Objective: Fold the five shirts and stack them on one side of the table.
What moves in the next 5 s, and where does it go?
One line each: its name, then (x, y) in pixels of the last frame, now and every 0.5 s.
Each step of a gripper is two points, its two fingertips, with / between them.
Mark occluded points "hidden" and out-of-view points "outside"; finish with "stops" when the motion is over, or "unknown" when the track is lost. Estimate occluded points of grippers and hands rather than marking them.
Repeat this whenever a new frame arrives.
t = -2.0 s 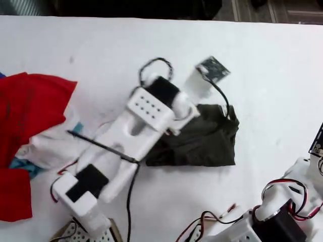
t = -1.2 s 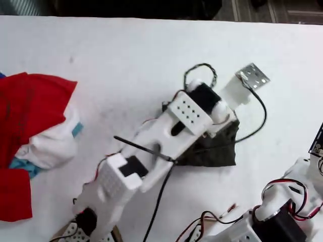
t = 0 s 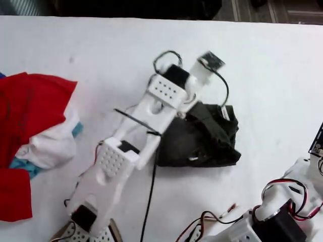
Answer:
left gripper: (187, 116)/(179, 108) (224, 112)/(217, 105) (197, 116)/(191, 110) (202, 120)/(195, 114) (226, 103)/(220, 98) (213, 117)/(206, 110) (228, 141)/(222, 134) (197, 104)/(188, 97) (146, 56)/(134, 49) outside outside
right gripper: (300, 160)/(306, 161) (300, 160)/(306, 161) (300, 160)/(306, 161) (300, 160)/(306, 161) (300, 160)/(306, 161) (295, 163)/(301, 164) (294, 163)/(300, 164) (284, 161)/(291, 162) (263, 150)/(271, 151) (245, 135)/(253, 134) (228, 120)/(236, 117)

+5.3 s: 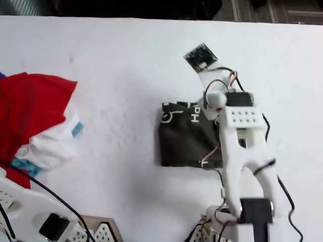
dark green printed shirt: (202, 134) (204, 134) (204, 134) (204, 134) (204, 134) (207, 132) (220, 123) (225, 119) (225, 119) (226, 118) (230, 115)
right gripper: (217, 111)/(226, 106) (226, 110)/(234, 107) (221, 110)/(232, 104) (215, 137)/(234, 124) (214, 143)/(234, 135) (217, 140)/(228, 134) (229, 126)/(235, 117) (233, 114)/(243, 104) (233, 104)/(252, 99) (223, 112)/(244, 111) (227, 114)/(244, 114)

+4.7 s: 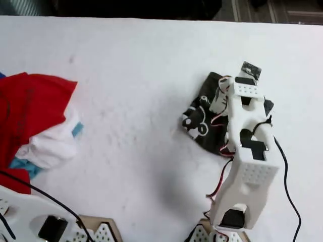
dark green printed shirt: (227, 117) (232, 114) (253, 116) (279, 120) (294, 122) stops
red shirt: (24, 132) (24, 132) (24, 132) (24, 132) (24, 132) (24, 132) (24, 132) (24, 132) (24, 132) (22, 130) (22, 104)
left gripper: outside outside outside outside outside outside outside outside outside (15, 114)/(4, 105) (7, 83)/(2, 81)
right gripper: (218, 116)/(240, 117) (233, 113)/(246, 113) (259, 113)/(271, 114) (287, 115)/(300, 116) (300, 119)/(315, 120) (291, 125)/(306, 129) (286, 122)/(300, 124) (276, 131)/(288, 131) (266, 140)/(276, 138) (260, 146)/(269, 143) (260, 146)/(269, 143)

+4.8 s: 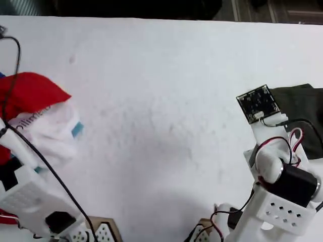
red shirt: (18, 126) (28, 71) (144, 102) (168, 110) (169, 111) (169, 111) (169, 111) (173, 101) (163, 85) (120, 102) (109, 116)
left gripper: (6, 97)/(2, 96) (9, 60)/(3, 59) (145, 66)/(140, 62) (166, 85)/(154, 71) (132, 118)/(130, 94) (123, 162)/(126, 132) (127, 165)/(131, 143) (125, 116)/(125, 108) (111, 56)/(106, 50) (77, 67)/(74, 59) (55, 80)/(51, 74)
right gripper: (260, 146)/(269, 143) (260, 146)/(269, 143) (260, 146)/(269, 143) (258, 149)/(267, 146) (257, 150)/(266, 147) (256, 153)/(264, 150) (255, 153)/(264, 150) (255, 153)/(264, 150) (242, 155)/(250, 151) (221, 152)/(229, 147) (174, 147)/(182, 136)

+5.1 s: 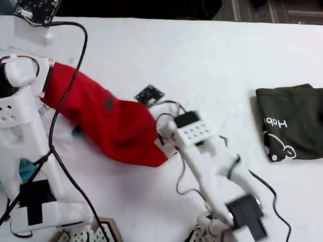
red shirt: (107, 118) (110, 110) (110, 106) (110, 107) (107, 107) (109, 111) (110, 116) (112, 116) (113, 115) (113, 114) (114, 111)
left gripper: (50, 83)/(47, 77) (46, 85)/(43, 79) (42, 85)/(39, 79) (42, 86)/(39, 80) (36, 86)/(33, 80) (39, 87)/(36, 81) (42, 88)/(39, 82) (42, 90)/(39, 84) stops
right gripper: (165, 146)/(173, 134) (162, 108)/(171, 100) (161, 92)/(171, 82) (134, 122)/(141, 105) (118, 140)/(124, 125) (145, 134)/(148, 122) (172, 129)/(172, 119) (151, 128)/(153, 114) (144, 137)/(145, 124) (140, 149)/(141, 137) (145, 142)/(145, 132)

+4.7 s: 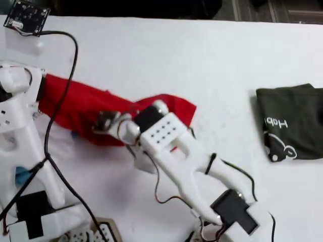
red shirt: (114, 114) (114, 109) (114, 105) (114, 106) stops
right gripper: (139, 154)/(139, 143) (149, 134)/(149, 124) (159, 114)/(160, 106) (142, 121)/(144, 106) (134, 127)/(136, 111) (137, 116)/(140, 103) (144, 112)/(146, 100) (151, 114)/(152, 103) (158, 117)/(159, 105) (153, 122)/(155, 108) (148, 122)/(150, 109)

